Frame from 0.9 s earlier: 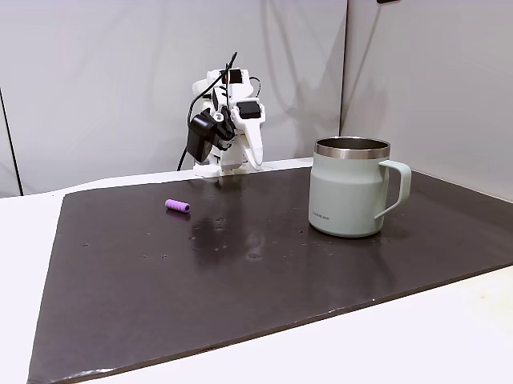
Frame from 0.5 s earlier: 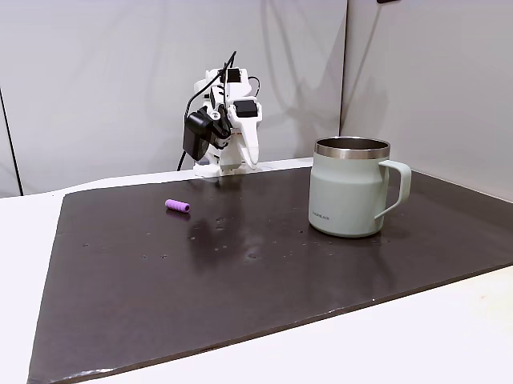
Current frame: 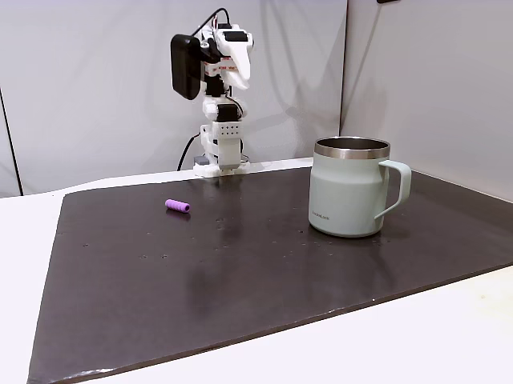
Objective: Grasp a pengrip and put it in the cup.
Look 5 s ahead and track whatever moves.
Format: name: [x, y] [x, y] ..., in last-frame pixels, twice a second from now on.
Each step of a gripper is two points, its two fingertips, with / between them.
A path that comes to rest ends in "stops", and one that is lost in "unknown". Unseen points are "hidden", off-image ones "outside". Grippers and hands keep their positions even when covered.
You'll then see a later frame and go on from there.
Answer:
purple pen grip: [177, 206] [177, 206] [177, 206] [177, 206] [177, 206] [177, 206] [177, 206] [178, 203] [181, 188] [223, 119] [297, 83]
white robot gripper: [247, 78]/[246, 87] [188, 74]/[190, 78] [158, 110]/[160, 111] [151, 152]/[154, 152] [159, 172]/[161, 170] [172, 183]/[175, 181] [163, 197]/[178, 181] [165, 215]/[181, 195] [176, 195]/[184, 184] [222, 121]/[223, 116] [298, 82]/[295, 81]

